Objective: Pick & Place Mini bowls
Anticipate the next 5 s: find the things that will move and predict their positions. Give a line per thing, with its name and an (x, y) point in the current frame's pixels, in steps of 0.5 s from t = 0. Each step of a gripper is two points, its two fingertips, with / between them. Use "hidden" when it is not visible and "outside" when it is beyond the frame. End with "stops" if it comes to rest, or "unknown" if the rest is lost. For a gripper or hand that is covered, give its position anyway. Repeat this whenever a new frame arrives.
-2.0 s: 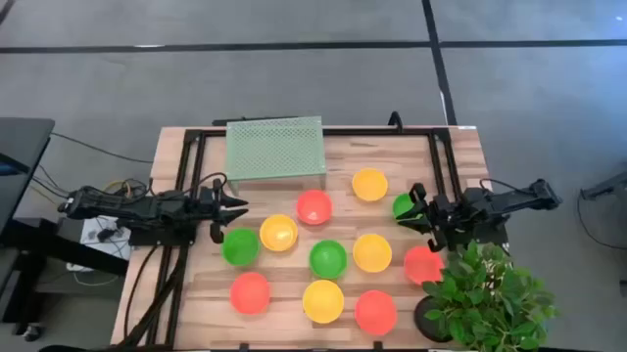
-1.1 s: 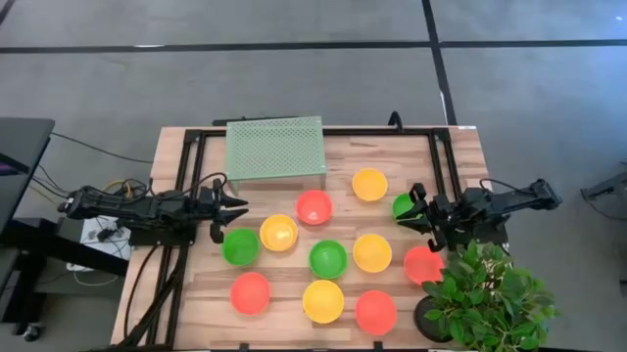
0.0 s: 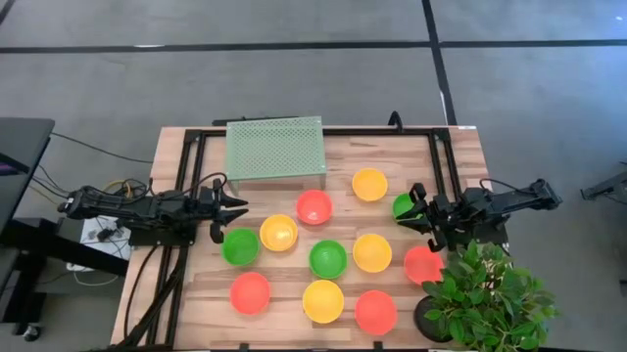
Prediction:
robot's left gripper: (248, 204)/(248, 210) (248, 204)/(248, 210) (248, 204)/(248, 210) (248, 204)/(248, 210) (248, 203)/(248, 209) (237, 181)/(239, 188) (255, 178)/(257, 185) (262, 187)/(264, 193) (263, 201)/(265, 206) (272, 210)/(273, 217) (271, 235)/(272, 242)
robot's right gripper: (397, 222)/(396, 219) (397, 222)/(396, 219) (397, 222)/(396, 219) (397, 222)/(396, 219) (397, 222)/(396, 219) (397, 222)/(396, 219) (397, 222)/(396, 219) (398, 220)/(396, 216) (405, 200)/(405, 197) (370, 209)/(369, 203) (334, 212)/(335, 203)

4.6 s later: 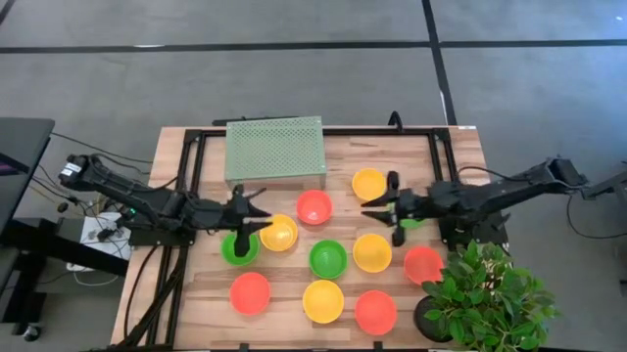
yellow mini bowl: (278, 233) (278, 233) (278, 233) (280, 231) (267, 197) (253, 167) (246, 151) (243, 144) stops
robot's left gripper: (271, 216)/(272, 223) (275, 239)/(275, 246) (279, 246)/(278, 257) (279, 246)/(279, 249) (273, 215)/(273, 216) (255, 168)/(255, 168) (252, 157)/(252, 158) (256, 149)/(259, 153) (269, 184)/(270, 190) (257, 241)/(257, 247) (237, 262)/(236, 268)
robot's right gripper: (359, 212)/(359, 206) (332, 209)/(333, 199) (329, 204)/(331, 194) stops

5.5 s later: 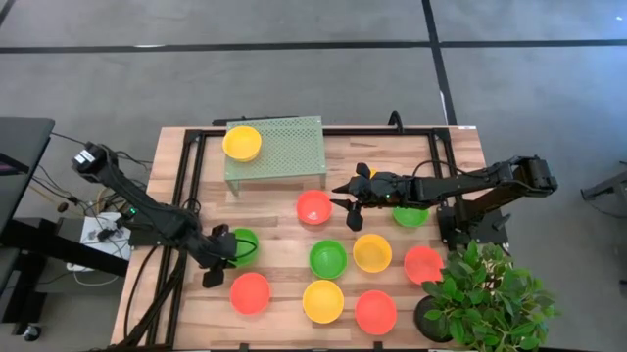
green mini bowl: (240, 246) (259, 219) (278, 192) (280, 158) (282, 138) stops
red mini bowl: (313, 207) (313, 207) (313, 207) (313, 207) (313, 207) (313, 207) (314, 207) (316, 206) (316, 197) (323, 153) (320, 141)
robot's left gripper: (235, 261)/(235, 267) (253, 264)/(253, 265) (281, 223)/(281, 223) (289, 168)/(289, 169) (286, 156)/(287, 157) (289, 149)/(291, 155) (279, 162)/(280, 169) (273, 197)/(272, 204) stops
robot's right gripper: (329, 199)/(331, 191) (329, 199)/(331, 191) (329, 199)/(331, 191) (329, 199)/(331, 191) (329, 199)/(331, 191) (323, 214)/(323, 204) (322, 227)/(321, 218) (322, 222)/(322, 220) (311, 217)/(311, 217) (318, 171)/(318, 171) (315, 158)/(315, 158)

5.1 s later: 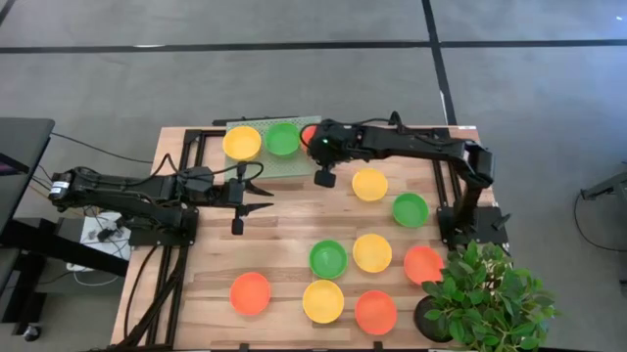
robot's left gripper: (274, 196)/(274, 204) (274, 196)/(274, 203) (274, 196)/(274, 203) (274, 195)/(274, 202) (276, 194)/(276, 202) (290, 240)/(288, 246) (259, 250)/(258, 256) (251, 250)/(249, 256) (248, 248)/(247, 253) (250, 253)/(250, 259) (250, 270)/(249, 275)
robot's right gripper: (313, 157)/(313, 157) (307, 156)/(308, 153) (305, 167)/(306, 159) (331, 192)/(331, 183) (329, 230)/(328, 222) (332, 231)/(332, 223) stops

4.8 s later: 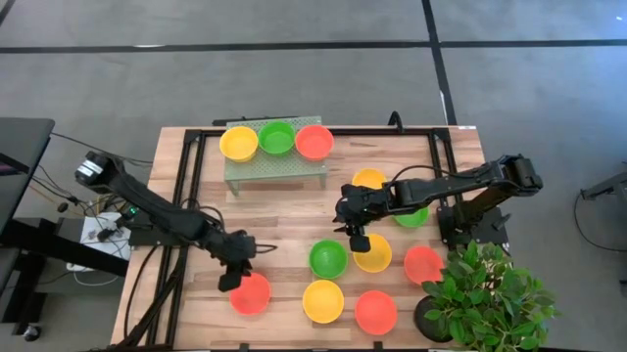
red mini bowl: (250, 293) (259, 279) (275, 248) (283, 226) (283, 225) (294, 222) (312, 213) (322, 195) (332, 177) (335, 165) (324, 149)
robot's left gripper: (250, 269)/(249, 275) (252, 270)/(252, 270) (274, 228)/(274, 228) (274, 213)/(274, 213) (275, 213)/(276, 214) (279, 211)/(281, 214) (279, 210)/(281, 214) (279, 214)/(280, 218) (275, 209)/(276, 214) (261, 202)/(262, 207) (262, 199)/(263, 204)
robot's right gripper: (334, 232)/(332, 223) (333, 231)/(331, 223) (314, 239)/(310, 230) (300, 247)/(292, 235) (294, 237)/(292, 234) (303, 239)/(303, 239) (317, 232)/(317, 232) (327, 215)/(327, 214) (330, 196)/(330, 196) (334, 190)/(334, 189) (319, 160)/(319, 160)

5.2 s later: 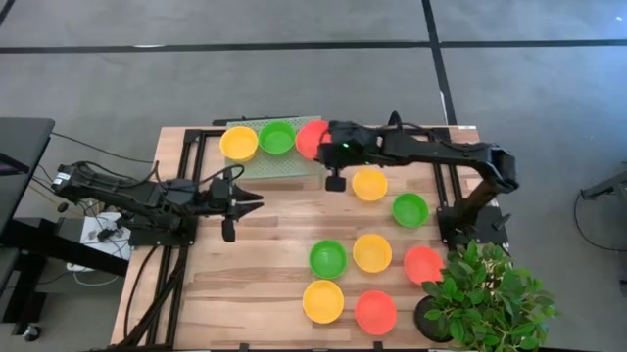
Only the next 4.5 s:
robot's right gripper: (314, 159)/(314, 158) (311, 154)/(311, 154) (313, 153)/(313, 153) (311, 155)/(311, 150) (309, 183)/(308, 177) (330, 231)/(329, 225) (340, 269)/(337, 263) (342, 275)/(339, 269) stops

